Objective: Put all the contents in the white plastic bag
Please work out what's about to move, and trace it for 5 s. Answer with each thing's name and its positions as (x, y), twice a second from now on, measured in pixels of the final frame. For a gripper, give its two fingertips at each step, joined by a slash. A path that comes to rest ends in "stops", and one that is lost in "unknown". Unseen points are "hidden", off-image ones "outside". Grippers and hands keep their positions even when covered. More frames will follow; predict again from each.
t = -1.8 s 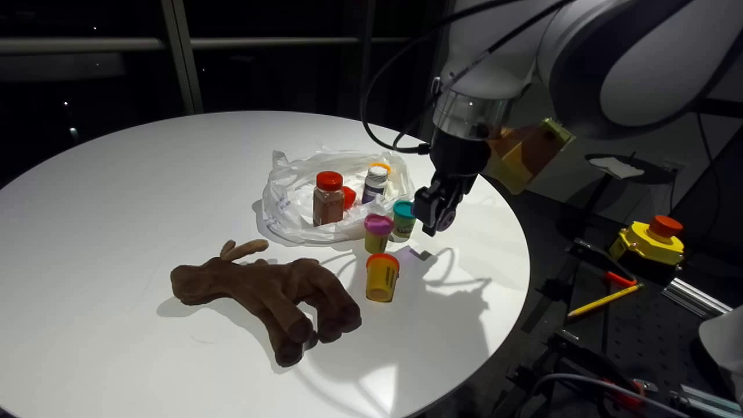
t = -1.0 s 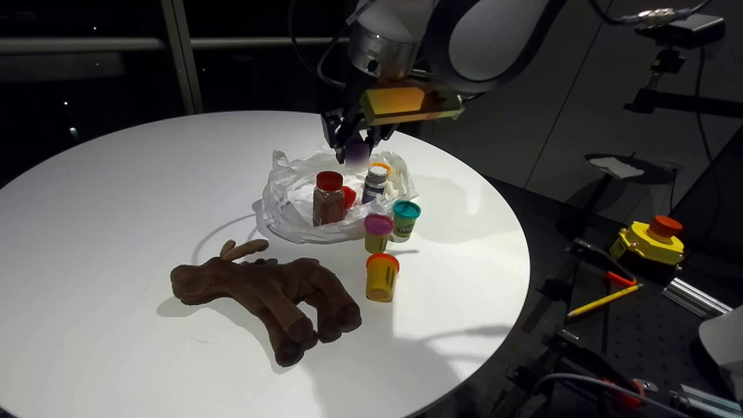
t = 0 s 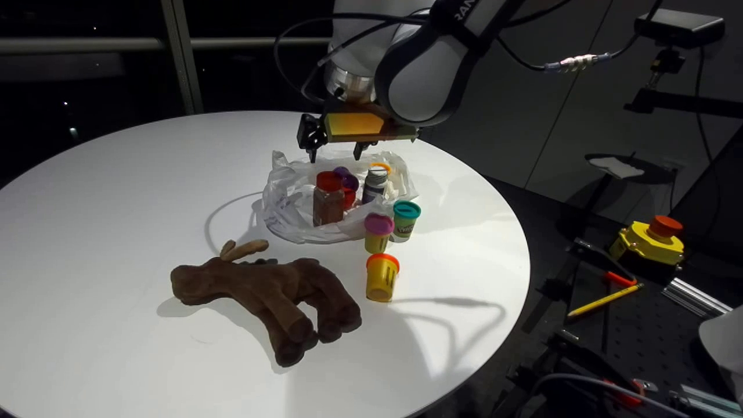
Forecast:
play-dough tub with teal lid: (405, 219) (405, 219) (405, 219) (405, 219) (405, 219) (407, 216) (417, 212) (419, 195) (391, 147) (350, 134) (323, 169)
gripper: (353, 157)/(313, 160) (398, 164)/(354, 175) (469, 182)/(428, 202) (461, 213)/(437, 239) (442, 211)/(421, 234) (421, 216)/(398, 237) (412, 209)/(398, 221) (426, 207)/(414, 216) (388, 138)/(372, 143) (353, 133)/(336, 135) (326, 172)/(309, 174)

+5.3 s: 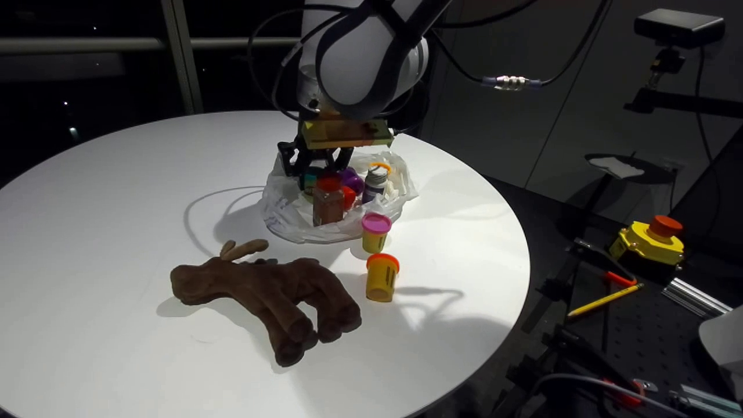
gripper: (320, 186)/(303, 188) (321, 153)/(278, 157) (350, 111)/(296, 114) (448, 182)/(391, 200) (458, 232)/(414, 253) (434, 213)/(392, 230) (403, 220)/(361, 232) (391, 243)/(365, 251) (373, 226)/(367, 228) (389, 220)/(366, 226) (408, 220)/(365, 233)

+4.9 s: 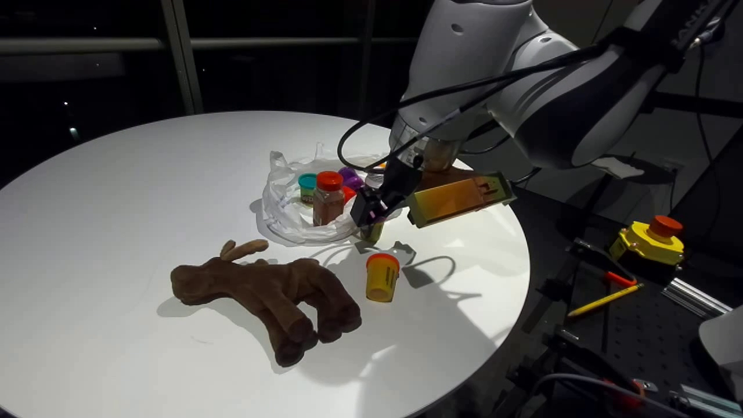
play-dough tub with pink lid: (371, 224) (373, 224) (377, 223) (378, 221) (366, 189) (355, 157) (343, 135) (333, 172) (322, 174) stops
gripper: (407, 222)/(367, 234) (403, 213)/(360, 225) (391, 219)/(368, 225) (393, 219)/(371, 225) (398, 169)/(374, 174) (376, 103)/(351, 103) (355, 137)/(332, 136) (343, 174)/(323, 174) (335, 165)/(304, 164) (332, 136)/(283, 131) (386, 171)/(321, 167)

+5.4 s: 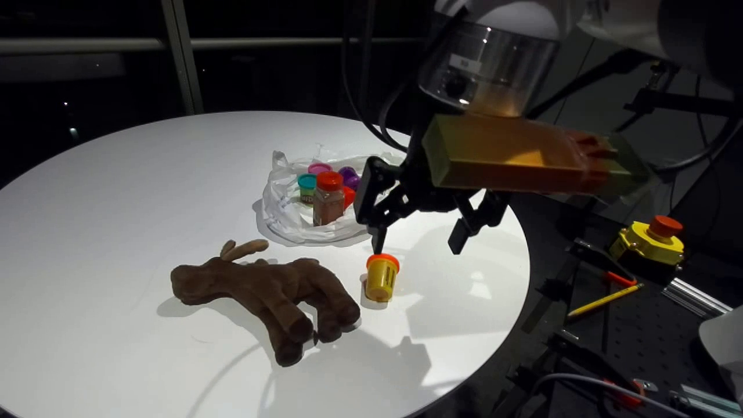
play-dough tub with orange lid: (382, 278) (382, 278) (382, 278) (381, 276) (377, 245) (369, 190) (363, 149) (354, 155) (343, 166) (336, 173) (334, 176)
gripper: (448, 246)/(378, 247) (444, 279)/(381, 273) (421, 296)/(364, 286) (393, 293)/(358, 285) (389, 280)/(368, 277) (378, 196)/(357, 195) (368, 157)/(349, 157) (359, 159)/(342, 158) (352, 172)/(336, 170) (349, 168)/(317, 163) (347, 146)/(303, 138)

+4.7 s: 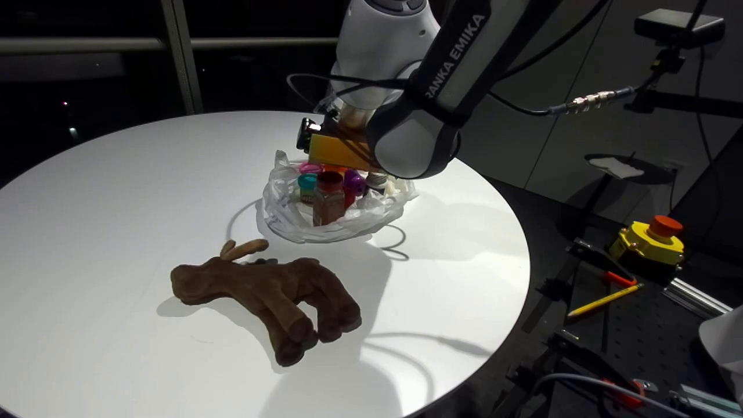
brown plush moose: (268, 295) (268, 295) (268, 295) (268, 295) (268, 295) (268, 295) (267, 294) (267, 275) (287, 237) (323, 191) (359, 146)
gripper: (351, 166)/(311, 159) (348, 133)/(302, 126) (342, 118)/(276, 121) (315, 231)/(222, 268) (333, 316)/(284, 390) (299, 289)/(255, 355) (291, 293)/(272, 319) (286, 286)/(279, 295) (282, 168)/(273, 173) (333, 53)/(326, 55) (377, 99)/(372, 101)

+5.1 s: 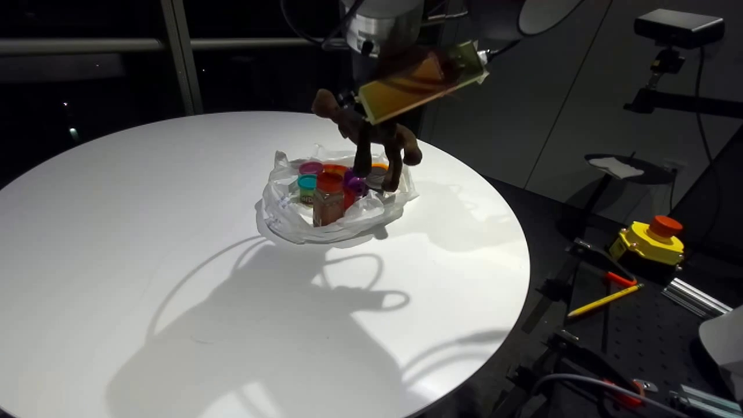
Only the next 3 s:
brown plush moose: (369, 134) (366, 164) (355, 168) (342, 175) stops
spice jar with red lid: (329, 200) (329, 200) (327, 200) (318, 200) (309, 200) stops
gripper: (379, 119)/(374, 121) (372, 157)/(367, 159) (356, 160)/(351, 162) (346, 166)/(330, 174) (358, 153)/(315, 173) (355, 111)/(304, 124) (400, 66)/(341, 79)

